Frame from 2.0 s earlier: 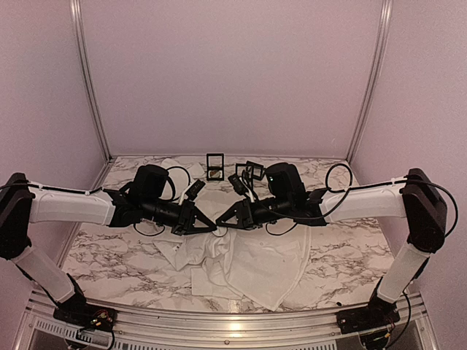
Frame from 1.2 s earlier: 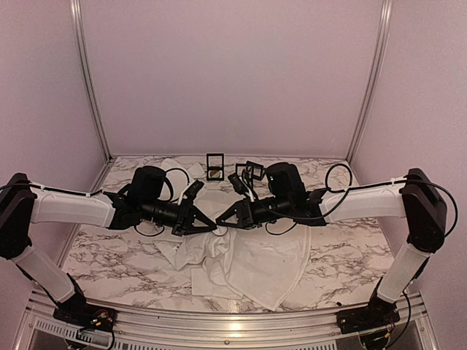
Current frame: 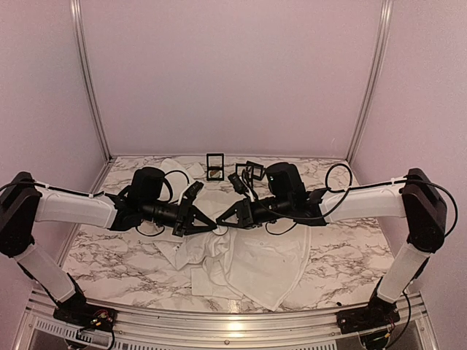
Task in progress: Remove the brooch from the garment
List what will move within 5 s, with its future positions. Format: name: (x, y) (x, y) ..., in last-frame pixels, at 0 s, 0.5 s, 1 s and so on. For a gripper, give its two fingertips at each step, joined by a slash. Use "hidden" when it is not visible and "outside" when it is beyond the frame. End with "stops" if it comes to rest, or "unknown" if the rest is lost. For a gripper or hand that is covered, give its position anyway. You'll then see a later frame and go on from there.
round orange brooch: (220, 228) (219, 228) (219, 228) (218, 227) (218, 228) (217, 228) (216, 226) (215, 224) (213, 222) (211, 222) (207, 221)
left gripper: (217, 227)/(217, 225) (217, 227)/(216, 225) (217, 226)/(216, 224) (216, 226)/(215, 224) (216, 227)/(215, 225) (215, 226)/(214, 224) (214, 225)/(213, 223) (213, 222)/(212, 220) (211, 220)/(210, 218) (209, 221)/(209, 219) (205, 220)/(204, 218)
right gripper: (216, 222)/(216, 220) (216, 222)/(216, 220) (216, 222)/(216, 220) (215, 223)/(215, 221) (214, 225)/(215, 223) (213, 224)/(214, 222) (213, 223)/(213, 221) (212, 220)/(212, 218) (210, 218)/(211, 216) (209, 218)/(209, 216) (206, 219)/(207, 217)

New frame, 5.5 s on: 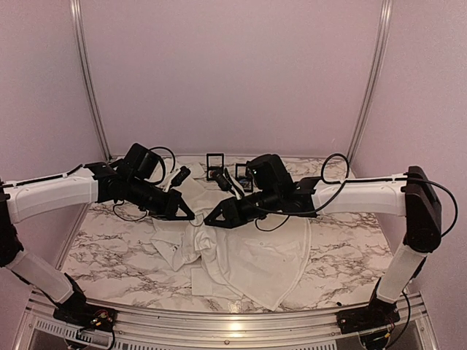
round orange brooch: (196, 219) (193, 214) (190, 210) (187, 205) (186, 198) (190, 193) (202, 193) (210, 196) (213, 199) stops
left gripper: (194, 218)/(194, 216) (191, 213)/(191, 211) (189, 209)/(189, 207) (186, 204)/(186, 202) (184, 198)/(184, 196) (189, 193)/(188, 191) (199, 193)/(199, 191) (207, 196)/(207, 194) (210, 198)/(210, 196) stops
right gripper: (204, 222)/(204, 220) (204, 217)/(204, 214) (204, 211)/(204, 209) (204, 207)/(204, 205) (206, 217)/(205, 214) (209, 210)/(209, 206) (212, 194)/(211, 191) (212, 193)/(211, 190) (212, 195)/(211, 193) stops

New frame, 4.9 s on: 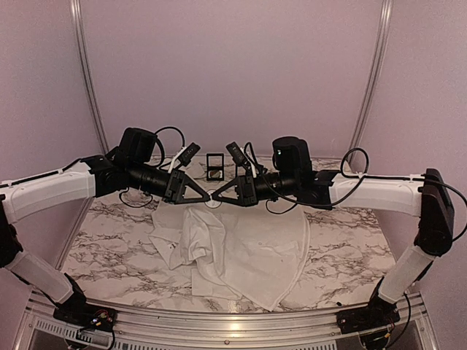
round orange brooch: (213, 199) (215, 201) (216, 199) (216, 196) (216, 194) (216, 195) (215, 195) (210, 176) (206, 170) stops
left gripper: (210, 199)/(210, 197) (212, 201)/(212, 198) (213, 199)/(213, 197) (214, 196)/(213, 194) (214, 194)/(213, 192) (214, 195)/(213, 193) (213, 196)/(212, 194) (207, 178)/(207, 176) (203, 172)/(202, 170) stops
right gripper: (212, 198)/(212, 195) (213, 198)/(213, 195) (214, 196)/(214, 193) (214, 193)/(214, 190) (213, 191)/(213, 188) (212, 192)/(212, 189) (212, 189)/(212, 186) (221, 170)/(221, 167) (222, 160)/(222, 156) (214, 168)/(214, 163) (213, 172)/(212, 168)

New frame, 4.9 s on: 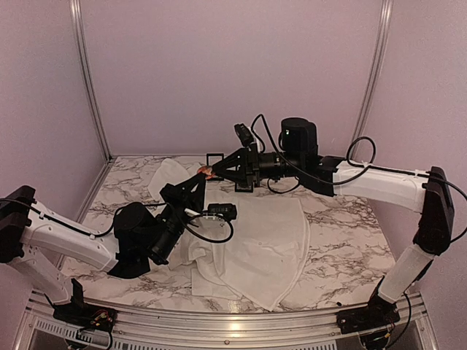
round orange brooch: (206, 172) (207, 174) (207, 175) (208, 172) (217, 164) (257, 143) (274, 148) (272, 157) (269, 168) (264, 168) (261, 166)
left gripper: (204, 174)/(201, 173) (205, 176)/(202, 174) (206, 177)/(203, 176) (202, 179)/(189, 160) (196, 165)/(167, 142) (166, 186)/(175, 150) (155, 181)/(162, 152) (160, 188)/(170, 161) stops
right gripper: (212, 171)/(212, 167) (213, 175)/(212, 170) (213, 176)/(213, 173) (214, 174)/(215, 171) (222, 167)/(223, 165) (261, 146)/(262, 144) (277, 151)/(277, 150) (275, 160)/(276, 158) (272, 170)/(272, 167) (267, 169)/(267, 168) (264, 168)/(264, 166)

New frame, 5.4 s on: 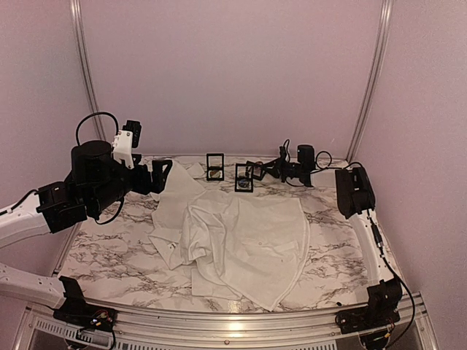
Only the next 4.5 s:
left gripper: (162, 188)/(171, 161) (161, 188)/(171, 161) (161, 188)/(171, 161) (161, 188)/(171, 161) (160, 187)/(170, 160) (159, 187)/(169, 159) (161, 185)/(171, 157) (165, 180)/(172, 157) (143, 227)/(150, 219) (153, 234)/(156, 227)
right gripper: (262, 168)/(262, 166) (262, 171)/(260, 166) (263, 171)/(260, 166) (263, 171)/(261, 166) (265, 168)/(262, 163) (266, 167)/(263, 162) (278, 158)/(273, 152) (294, 157)/(286, 151) (298, 190)/(287, 182) (301, 198)/(292, 190)

